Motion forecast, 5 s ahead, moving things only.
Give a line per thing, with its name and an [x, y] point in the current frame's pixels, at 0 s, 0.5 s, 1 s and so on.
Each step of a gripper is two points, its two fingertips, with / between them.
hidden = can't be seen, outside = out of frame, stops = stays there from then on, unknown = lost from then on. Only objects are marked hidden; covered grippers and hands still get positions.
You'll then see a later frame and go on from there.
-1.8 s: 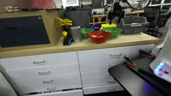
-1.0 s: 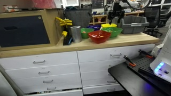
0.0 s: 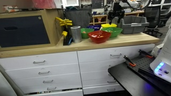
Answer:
gripper: [118, 23]/[110, 24] [118, 23]/[110, 24] [118, 23]/[110, 24] [118, 23]/[110, 24] [118, 23]/[110, 24] [118, 23]/[110, 24] [118, 23]/[110, 24] [116, 23]/[109, 24] [112, 26]/[104, 27] [106, 27]/[99, 28] [105, 24]/[98, 24]

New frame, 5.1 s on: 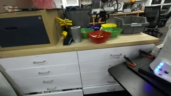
gripper: [105, 23]/[98, 23] [109, 17]/[102, 17] [114, 13]/[107, 13] [119, 9]/[112, 10] [127, 9]/[119, 10] [129, 12]/[122, 13] [131, 16]/[123, 17] [131, 17]/[128, 18] [127, 22]/[127, 22] [125, 23]/[125, 23] [127, 23]/[127, 23]

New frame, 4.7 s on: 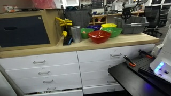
red bowl: [100, 37] [100, 37] [100, 37] [100, 37] [99, 37] [98, 37] [97, 37] stops
green bowl: [112, 32] [112, 32] [112, 32] [112, 32] [111, 32] [109, 32] [107, 32] [106, 32] stops
gripper: [125, 23]/[125, 23] [129, 23]/[129, 23] [131, 25]/[130, 25] [130, 27]/[129, 27] [126, 28]/[126, 28] [127, 26]/[127, 26] [124, 23]/[120, 23] [125, 19]/[117, 20] [128, 16]/[120, 17] [129, 16]/[122, 17] [129, 17]/[122, 18]

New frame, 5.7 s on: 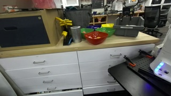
gripper: [130, 21]/[122, 22] [130, 24]/[121, 25] [128, 25]/[120, 26] [130, 23]/[122, 24] [133, 23]/[125, 25] [129, 25]/[122, 26] [127, 27]/[122, 28] [124, 27]/[124, 27] [123, 25]/[123, 25] [126, 23]/[124, 23] [130, 26]/[125, 27]

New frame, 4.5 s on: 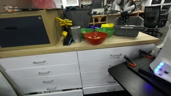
gripper: [126, 23]/[124, 23] [130, 25]/[125, 27] [129, 28]/[124, 29] [126, 28]/[125, 29] [124, 26]/[124, 26] [123, 24]/[123, 24] [122, 21]/[122, 21] [120, 15]/[120, 15] [119, 13]/[119, 13] [124, 13]/[124, 13] [130, 13]/[130, 13]

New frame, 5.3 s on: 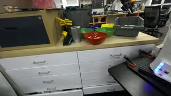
gripper: [132, 13]/[130, 14] [129, 15]/[123, 18] [130, 19]/[124, 22] [129, 22]/[123, 24] [128, 24]/[122, 26] [128, 24]/[122, 26] [127, 24]/[121, 26] [130, 23]/[125, 25] [127, 27]/[123, 28] [124, 29]/[120, 30] [123, 30]/[122, 30]

